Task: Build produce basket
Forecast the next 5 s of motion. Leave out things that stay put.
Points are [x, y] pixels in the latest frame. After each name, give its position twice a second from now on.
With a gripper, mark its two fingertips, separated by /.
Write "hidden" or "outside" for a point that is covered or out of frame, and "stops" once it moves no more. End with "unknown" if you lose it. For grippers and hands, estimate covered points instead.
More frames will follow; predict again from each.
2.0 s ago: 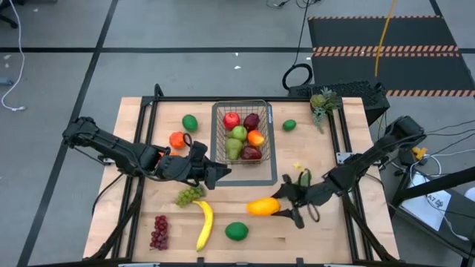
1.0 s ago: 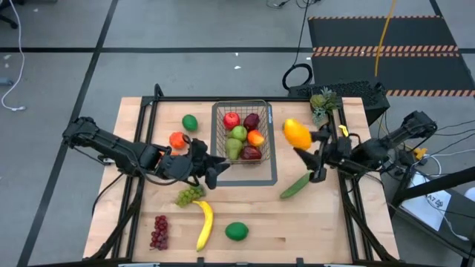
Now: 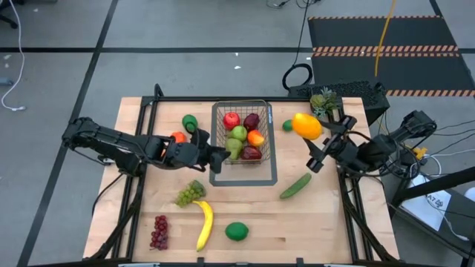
yellow mango: [307, 126] [301, 131] [298, 133] [298, 131] [293, 132] [282, 139] [271, 148] [270, 142] [269, 137] [267, 133] [264, 131]
robot's left gripper: [226, 149]/[231, 153] [226, 150]/[231, 151] [224, 147]/[230, 149] [224, 145]/[230, 147] [226, 153]/[231, 158] [226, 155]/[230, 162] [231, 155]/[234, 162] [234, 155]/[237, 161] [244, 140]/[244, 142] [242, 124]/[245, 125] [256, 124]/[258, 124]
robot's right gripper: [301, 134]/[312, 119] [298, 134]/[310, 122] [296, 136]/[307, 124] [295, 138]/[305, 124] [289, 145]/[294, 132] [282, 149]/[280, 147] [272, 156]/[269, 160] [270, 156]/[267, 160] [270, 150]/[269, 148] [266, 143]/[264, 140] [264, 140]/[262, 137]

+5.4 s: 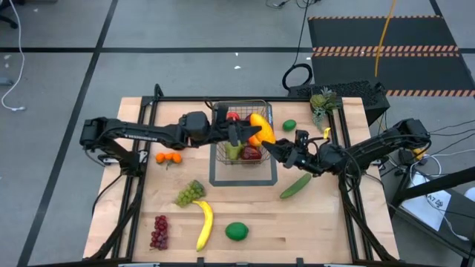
yellow mango: [262, 130] [262, 130] [262, 129] [260, 125] [252, 109] [244, 102] [236, 112] [229, 122] [229, 126] stops
robot's left gripper: [258, 123]/[262, 128] [260, 123]/[263, 130] [261, 124]/[262, 128] [259, 119]/[261, 123] [252, 103]/[253, 106] [244, 92]/[246, 95] [229, 108]/[238, 111] [229, 115]/[238, 121] [224, 121]/[234, 128] [223, 117]/[236, 126] [218, 117]/[226, 123]
robot's right gripper: [262, 142]/[261, 139] [261, 143]/[261, 140] [261, 143]/[261, 140] [261, 151]/[260, 144] [262, 158]/[260, 151] [271, 153]/[269, 141] [289, 133]/[290, 119] [295, 134]/[295, 120] [292, 134]/[294, 121] [293, 132]/[291, 118] [276, 140]/[277, 126]

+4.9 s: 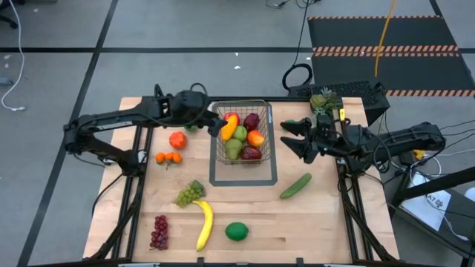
robot's left gripper: [219, 116]/[228, 123] [215, 131]/[221, 138] [213, 149]/[218, 156] [213, 156]/[217, 162] [214, 168]/[218, 175] [213, 179]/[218, 187] [210, 165]/[217, 170] [181, 144]/[192, 148] [168, 131]/[185, 136] [168, 138]/[185, 142] [169, 140]/[185, 144]
robot's right gripper: [281, 137]/[280, 124] [266, 159]/[269, 142] [269, 177]/[272, 157] [275, 180]/[280, 162] [275, 179]/[281, 163] [277, 175]/[288, 166] [278, 173]/[290, 166] [279, 168]/[288, 154] [282, 150]/[288, 131] [282, 142]/[287, 122] [279, 142]/[285, 122]

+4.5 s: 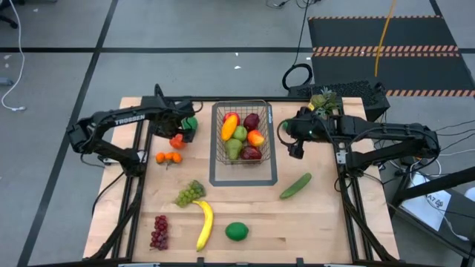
small orange pumpkin: [178, 140] [179, 138] [180, 136] [180, 134] [181, 134] [182, 134] [182, 134] [180, 134] [179, 133] [178, 133] [183, 132]
robot's left gripper: [168, 138]/[185, 142] [169, 140]/[185, 144] [169, 139]/[185, 142] [172, 138]/[185, 146] [165, 134]/[174, 148] [176, 126]/[180, 142] [179, 124]/[183, 140] [178, 125]/[183, 140] [178, 128]/[183, 143] stops
robot's right gripper: [282, 142]/[287, 122] [279, 142]/[285, 122] [279, 141]/[285, 122] [280, 142]/[285, 123] [277, 141]/[286, 125] [276, 141]/[287, 127] [275, 148]/[285, 133] [275, 155]/[284, 141] [275, 156]/[284, 143] [274, 155]/[284, 143] [272, 152]/[283, 143]

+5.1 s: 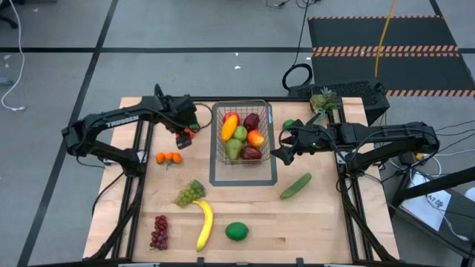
small orange pumpkin: [185, 131] [205, 121] [231, 107] [237, 105] [240, 103] [243, 105] [246, 106] [246, 106] [249, 105] [265, 99] [302, 84]
robot's left gripper: [184, 129]/[188, 139] [202, 116]/[207, 126] [229, 103]/[229, 110] [236, 101]/[233, 109] [239, 96]/[237, 109] [242, 98]/[240, 112] [245, 101]/[243, 114] [245, 100]/[243, 114] [244, 96]/[244, 109] [240, 91]/[240, 105] [237, 106]/[240, 115]
robot's right gripper: [270, 151]/[281, 142] [260, 135]/[267, 128] [264, 117]/[266, 110] [269, 109]/[273, 97] [262, 112]/[266, 98] [249, 112]/[253, 99] [249, 112]/[251, 99] [248, 112]/[250, 102] [251, 111]/[252, 101] [267, 106]/[269, 97] [308, 88]/[307, 79]

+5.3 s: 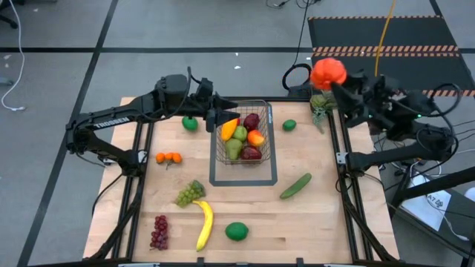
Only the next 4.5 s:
small orange pumpkin: [328, 74] [332, 73] [332, 71] [330, 68] [328, 66] [323, 68] [304, 85] [279, 108] [261, 118] [249, 128]
robot's right gripper: [330, 83]/[331, 70] [328, 85]/[339, 67] [330, 83]/[337, 67] [332, 73]/[332, 66] [333, 69]/[327, 69] [328, 71]/[326, 67] [306, 87]/[312, 80] [277, 110]/[285, 107] [259, 116]/[267, 118] [245, 128]/[253, 131]

